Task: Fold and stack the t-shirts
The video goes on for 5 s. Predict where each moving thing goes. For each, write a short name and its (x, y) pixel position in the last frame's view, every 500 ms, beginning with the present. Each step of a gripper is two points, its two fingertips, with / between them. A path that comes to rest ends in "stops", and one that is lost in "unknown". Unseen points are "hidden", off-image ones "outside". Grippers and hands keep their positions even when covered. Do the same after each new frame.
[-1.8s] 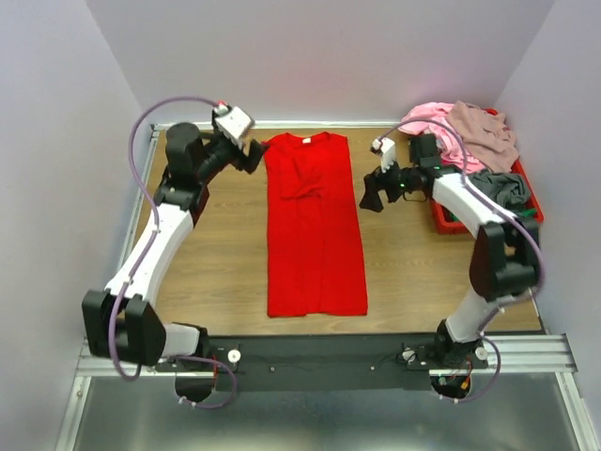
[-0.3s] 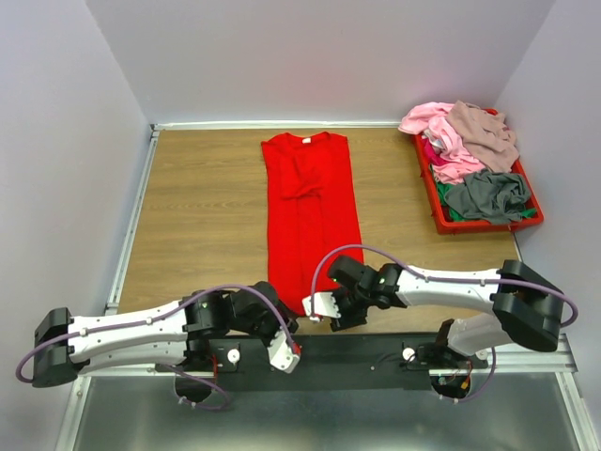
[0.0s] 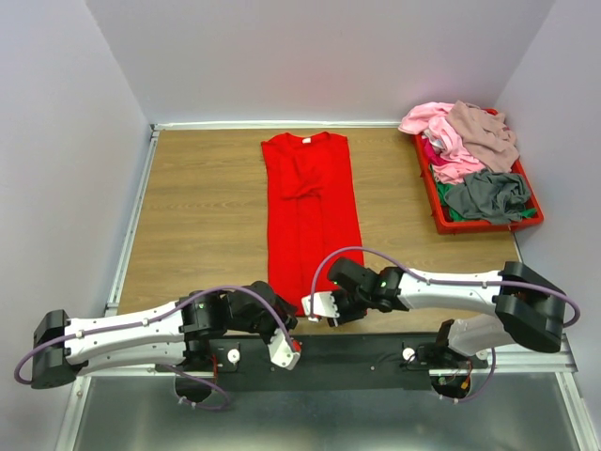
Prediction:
red t-shirt: (314, 225) (314, 225) (319, 225) (323, 225) stops
robot's left gripper: (297, 311)/(291, 320) (297, 308)/(291, 318) (301, 312)/(294, 323) (316, 311)/(309, 323) (320, 318)/(313, 333) (333, 305)/(330, 318) (346, 304)/(346, 322) (346, 321)/(353, 338) (309, 317)/(322, 329) (315, 315)/(328, 326) (316, 313)/(325, 320)
robot's right gripper: (341, 314)/(337, 304) (339, 301)/(339, 301) (357, 303)/(357, 303) (363, 299)/(363, 299) (363, 297)/(363, 297) (364, 294)/(364, 294) (365, 293)/(365, 293) (365, 292)/(365, 292) (367, 290)/(367, 290) (372, 286)/(372, 286) (379, 286)/(379, 286)

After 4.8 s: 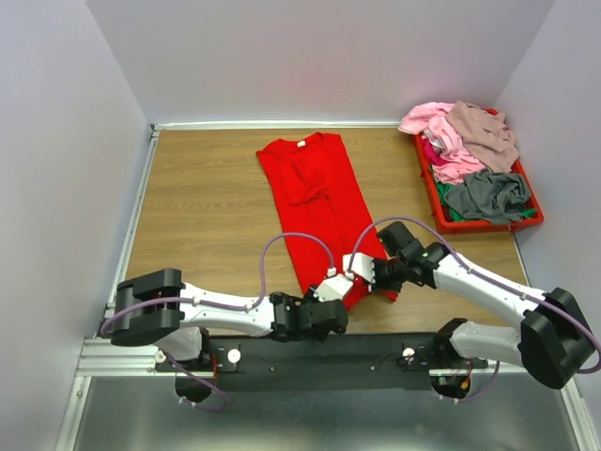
robot's left gripper: (314, 313)/(326, 322) (319, 314)/(328, 320) (320, 322)/(330, 330) (323, 317)/(334, 325) (320, 314)/(332, 322) (326, 316)/(332, 320) (316, 316)/(330, 323) (302, 328)/(320, 332) (304, 320)/(319, 318) (320, 316)/(321, 316) (318, 307)/(318, 307)

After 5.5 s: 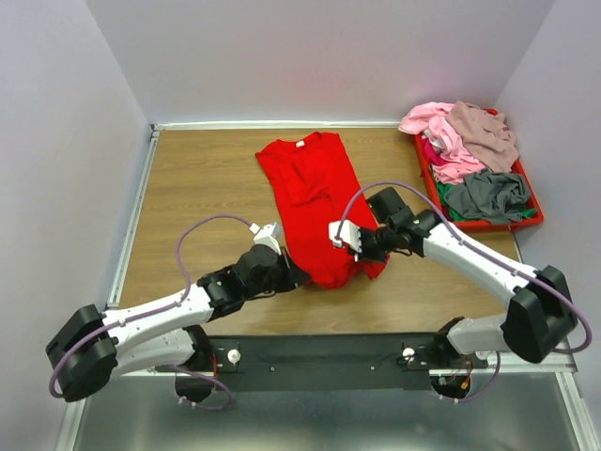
red t-shirt: (321, 210) (319, 195) stops
robot's left gripper: (309, 276)/(309, 276) (292, 206)/(292, 206) (287, 182)/(287, 182) (286, 184)/(286, 184) (284, 186)/(284, 186) (264, 182)/(282, 173) (248, 167)/(271, 164) (275, 235)/(292, 229) (279, 238)/(296, 229) (289, 228)/(297, 223) (294, 229)/(294, 229)
robot's right gripper: (356, 258)/(356, 258) (343, 203)/(343, 203) (337, 171)/(337, 171) (335, 174)/(335, 174) (334, 172)/(334, 172) (333, 170)/(346, 147) (350, 161)/(368, 140) (357, 229)/(356, 203) (359, 233)/(357, 208) (366, 236)/(362, 211) (359, 223)/(356, 206)

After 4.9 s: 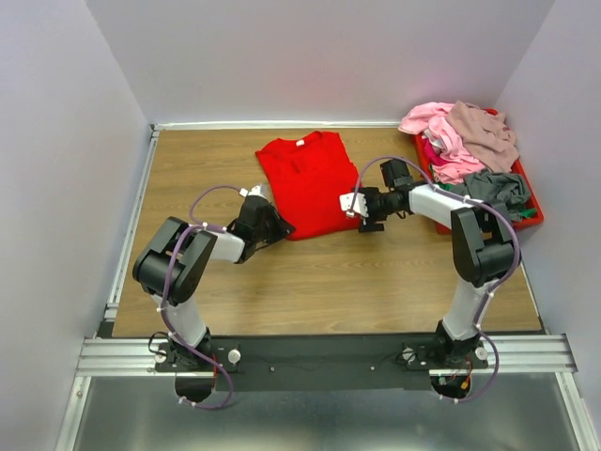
red t-shirt: (316, 186) (326, 211) (336, 236) (332, 207) (331, 183) (328, 161) (329, 173) (339, 221) (338, 210) (338, 198) (339, 185)
robot's left gripper: (294, 228)/(294, 228) (296, 245)/(296, 245) (309, 279)/(309, 279) (296, 214)/(296, 214) (299, 180)/(299, 180) (299, 154)/(299, 154) (295, 199)/(295, 199) (311, 275)/(311, 275) (309, 241)/(309, 241) (310, 177)/(310, 177) (307, 168)/(307, 168)
robot's right gripper: (360, 228)/(356, 205) (365, 231)/(365, 231) (384, 267)/(384, 267) (364, 201)/(364, 201) (360, 171)/(360, 171) (360, 151)/(360, 151) (366, 189)/(366, 189) (386, 269)/(386, 269) (387, 244)/(387, 244) (373, 185)/(373, 185) (375, 167)/(375, 167)

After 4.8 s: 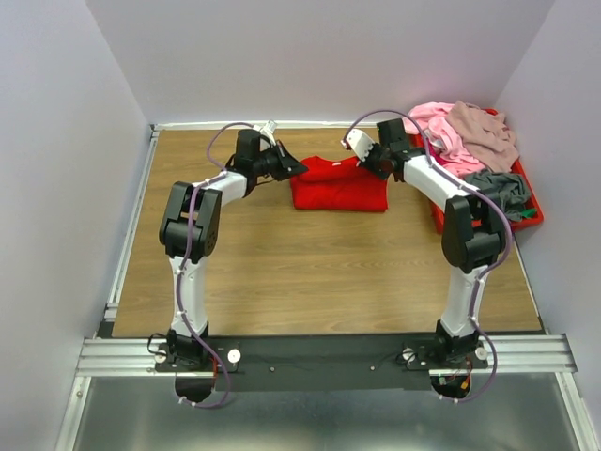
red t-shirt: (339, 185) (339, 185) (342, 225) (350, 241) (356, 251) stops
robot's left gripper: (306, 168)/(306, 168) (304, 182)/(304, 182) (306, 262)/(306, 262) (302, 273)/(306, 272) (290, 244)/(301, 248) (301, 231)/(310, 233) (306, 239)/(313, 240) (310, 251)/(317, 252) (310, 259)/(318, 260) (313, 280)/(319, 281) (318, 287)/(318, 287)
robot's right gripper: (375, 169)/(375, 169) (376, 181)/(376, 181) (386, 256)/(386, 256) (394, 287)/(394, 287) (404, 288)/(400, 261) (373, 227)/(385, 212) (366, 199)/(381, 191) (365, 196)/(379, 189) stops

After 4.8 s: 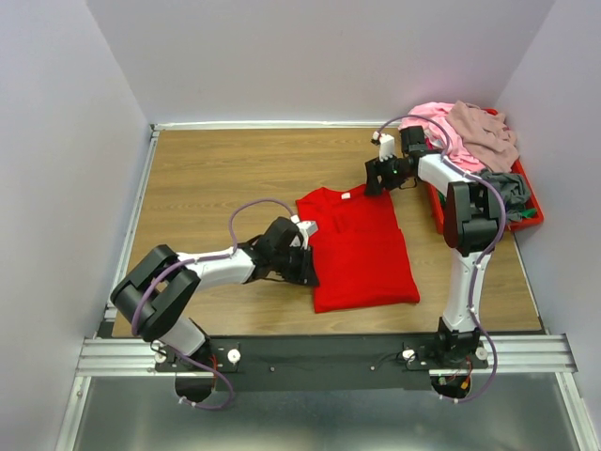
robot's left gripper: (318, 284)/(319, 284) (317, 295)/(317, 295) (316, 299)/(321, 300) (282, 221)/(306, 226) (293, 260)/(307, 260) (311, 252)/(311, 252) (312, 235)/(318, 235) (284, 184)/(308, 198) (335, 283)/(332, 310) (331, 282)/(326, 306) (333, 288)/(333, 290)
robot's right gripper: (365, 194)/(379, 187) (365, 191)/(377, 185) (363, 190)/(378, 184) (374, 181)/(391, 163) (382, 238)/(392, 220) (381, 239)/(392, 221) (383, 244)/(393, 225) (387, 268)/(389, 241) (406, 305)/(400, 283) (404, 301)/(399, 281) (399, 296)/(397, 286)

